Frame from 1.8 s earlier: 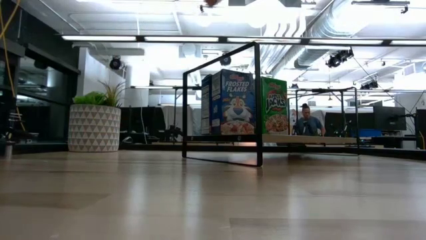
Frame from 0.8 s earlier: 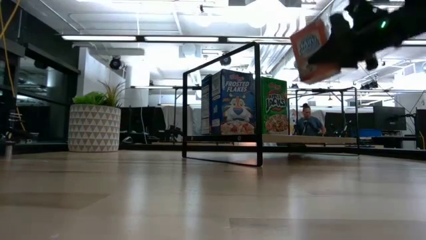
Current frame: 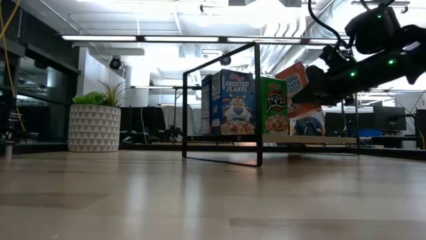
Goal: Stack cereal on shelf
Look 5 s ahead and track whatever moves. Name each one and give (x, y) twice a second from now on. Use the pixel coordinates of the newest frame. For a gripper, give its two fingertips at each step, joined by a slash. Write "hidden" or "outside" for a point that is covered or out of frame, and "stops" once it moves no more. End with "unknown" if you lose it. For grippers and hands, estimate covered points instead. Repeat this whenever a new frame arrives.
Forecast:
orange Mini-Wheats cereal box: (298, 91) (291, 101) (291, 105) (294, 107) (298, 108) (301, 109) (298, 110) (293, 110) stops
robot's right gripper: (293, 100)/(300, 102) (286, 109)/(292, 111) (285, 113)/(289, 115) (286, 117)/(291, 118) (287, 118)/(291, 120) (286, 119)/(294, 121) (281, 113)/(289, 116) (272, 109)/(281, 111) (273, 102)/(281, 104) (275, 71)/(281, 77) (297, 66)/(296, 74)

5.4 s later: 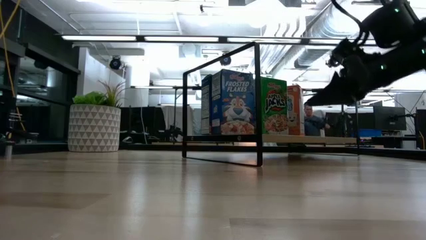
robot's right gripper: (307, 102)/(307, 102) (307, 97)/(307, 97) (304, 107)/(304, 107) (297, 111)/(297, 111) (297, 112)/(297, 112) (299, 113)/(299, 113) (302, 115)/(302, 115) (297, 104)/(297, 104) (294, 18)/(294, 18) outside outside

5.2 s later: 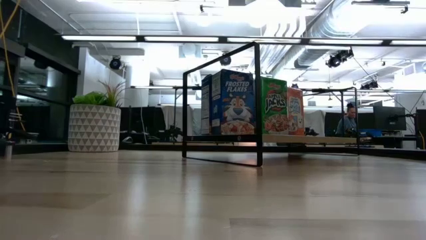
orange Mini-Wheats cereal box: hidden hidden hidden hidden hidden hidden (353, 8) (339, 40) (332, 74) (321, 92) (311, 100)
robot's right gripper: outside outside outside outside outside outside outside (332, 32)/(329, 34) (336, 59)/(333, 57) (324, 86)/(316, 82) (316, 91)/(309, 88)

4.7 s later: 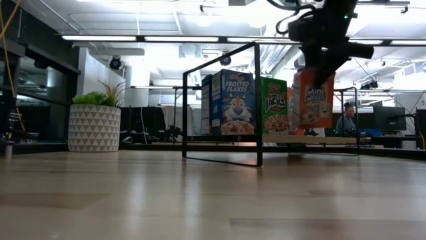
orange Mini-Wheats cereal box: (313, 99) (310, 102) (308, 104) (307, 105) (304, 107) stops
robot's right gripper: (316, 87)/(308, 83) (310, 91)/(304, 88) (309, 92)/(303, 89) (308, 93)/(302, 91) (306, 93)/(299, 90) (311, 94)/(302, 90) (306, 89)/(297, 84) (304, 83)/(295, 78) (295, 53)/(299, 55) (291, 65)/(299, 65) (314, 64)/(314, 64)

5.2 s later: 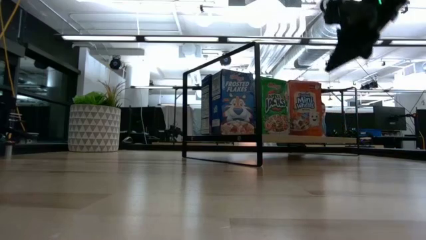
robot's right gripper: (325, 70)/(325, 70) (318, 102)/(318, 102) (313, 98)/(313, 98) (313, 99)/(313, 99) (310, 68)/(310, 68) (302, 82)/(302, 82) (297, 97)/(297, 97) (294, 96)/(294, 96) (287, 93)/(287, 93) (302, 92)/(302, 92) (296, 90)/(296, 90)

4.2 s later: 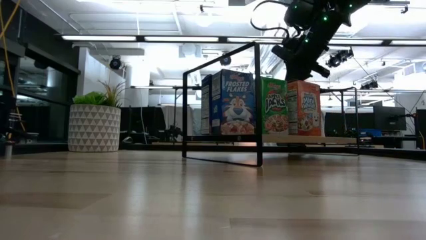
robot's left gripper: outside outside outside outside (163, 19)/(171, 11) (186, 42)/(187, 39) (135, 34)/(135, 34) (110, 37)/(110, 37) (104, 49)/(104, 49) (108, 53)/(108, 53) (108, 53)/(108, 53)
robot's right gripper: (284, 91)/(284, 91) (301, 93)/(301, 93) (295, 90)/(295, 90) (294, 85)/(294, 85) (295, 62)/(295, 62) (297, 64)/(297, 64) (298, 64)/(298, 64) (303, 59)/(303, 59) (323, 34)/(323, 34) (336, 37)/(336, 37) (343, 31)/(343, 31)

